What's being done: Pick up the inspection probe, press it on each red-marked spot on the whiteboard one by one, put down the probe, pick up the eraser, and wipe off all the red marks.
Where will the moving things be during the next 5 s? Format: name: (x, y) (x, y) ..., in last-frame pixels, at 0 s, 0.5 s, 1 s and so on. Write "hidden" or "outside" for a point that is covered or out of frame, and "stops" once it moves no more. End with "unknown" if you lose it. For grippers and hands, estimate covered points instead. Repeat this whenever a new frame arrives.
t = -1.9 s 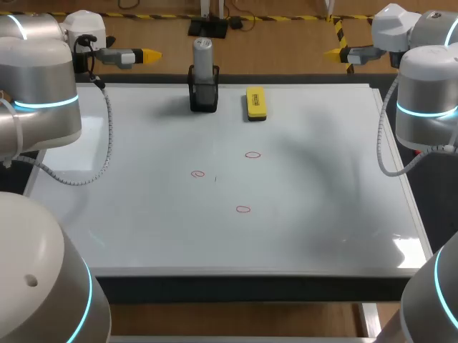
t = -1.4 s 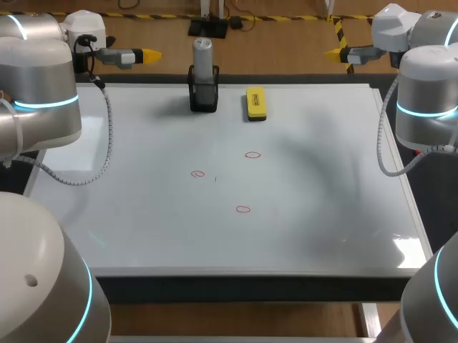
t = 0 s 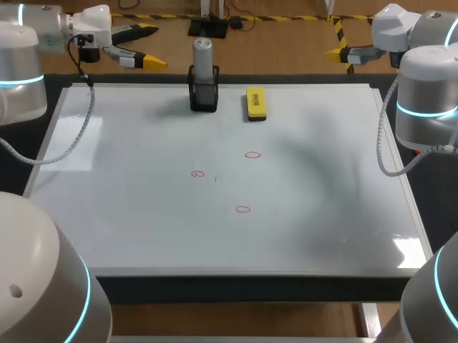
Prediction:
grey inspection probe: (204, 73) (204, 73) (204, 73) (204, 73) (204, 73) (204, 73) (205, 67) (206, 58) (202, 43) (190, 34) (163, 46)
robot's left gripper: (162, 44) (185, 50) (199, 52) (214, 52) (217, 52) (213, 52) (211, 51) (214, 40) (210, 23) (198, 10) (165, 16)

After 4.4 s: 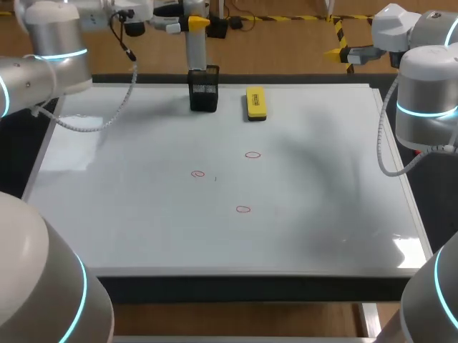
grey inspection probe: (195, 31) (168, 43) (141, 55) (122, 66) (119, 70) stops
robot's left gripper: (203, 11) (171, 14) (142, 30) (125, 47) stops
robot's right gripper: (347, 39) (347, 39) (347, 39) (347, 39) (347, 39) (336, 43) (312, 47) (297, 61) (294, 61) (292, 63) (282, 75)

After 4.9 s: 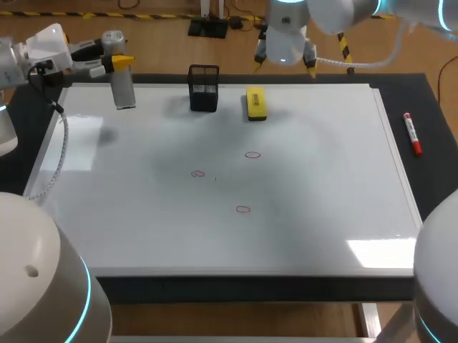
grey inspection probe: (119, 70) (119, 70) (119, 70) (119, 70) (119, 70) (119, 70) (119, 70) (119, 70) (119, 70) (122, 73) (133, 82)
yellow whiteboard eraser: (256, 104) (256, 104) (256, 104) (259, 102) (264, 99) (270, 96) (298, 98) (327, 106) (334, 109) stops
robot's left gripper: (124, 49) (124, 49) (124, 49) (124, 49) (124, 49) (124, 49) (124, 49) (124, 49) (124, 49) (124, 49) (139, 62)
robot's right gripper: (285, 74) (274, 86) (264, 97) (257, 102) (256, 100) (267, 93) (301, 95) (332, 104) (338, 106) stops

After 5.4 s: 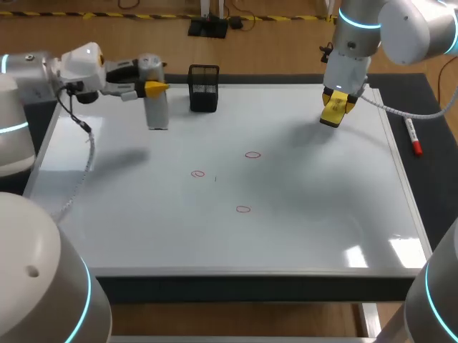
grey inspection probe: (154, 92) (192, 102) (223, 109) (246, 115) (254, 120) (256, 124) (257, 125) (256, 126) (254, 120) (250, 111) (214, 91)
robot's left gripper: (162, 73) (200, 82) (240, 91) (256, 97) (263, 103) (265, 108) (266, 110) (266, 110) (266, 110) (259, 94) (223, 74)

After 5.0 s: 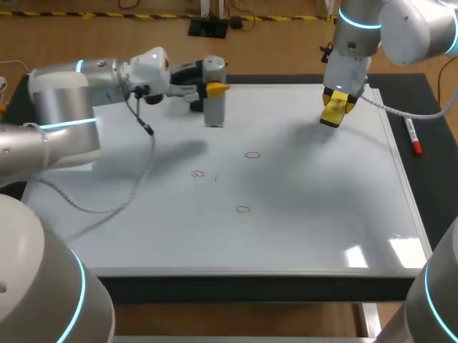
grey inspection probe: (214, 91) (179, 91) (172, 92) (165, 93) stops
yellow whiteboard eraser: (336, 109) (336, 109) (326, 111) (316, 113) (288, 125) (248, 141) (248, 145) (249, 148) (255, 150) (269, 147) (282, 134)
robot's left gripper: (223, 74) (185, 71) (169, 73) stops
robot's right gripper: (338, 106) (338, 106) (338, 106) (331, 107) (285, 121) (248, 136) (237, 144) (242, 148) (257, 146) (269, 145) (281, 127)

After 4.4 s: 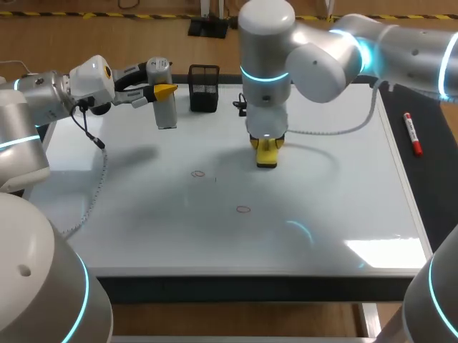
grey inspection probe: (162, 94) (162, 94) (162, 94) (163, 95) (166, 99) (176, 113) (185, 127) (190, 137) (194, 147) stops
yellow whiteboard eraser: (267, 149) (280, 136) (292, 123) (300, 115) stops
robot's left gripper: (167, 74) (167, 74) (167, 74) (167, 74) (167, 74) (180, 95) (195, 120) (199, 130) (200, 131) (200, 131) (203, 129)
robot's right gripper: (268, 145) (277, 133) (298, 113) (301, 112) stops

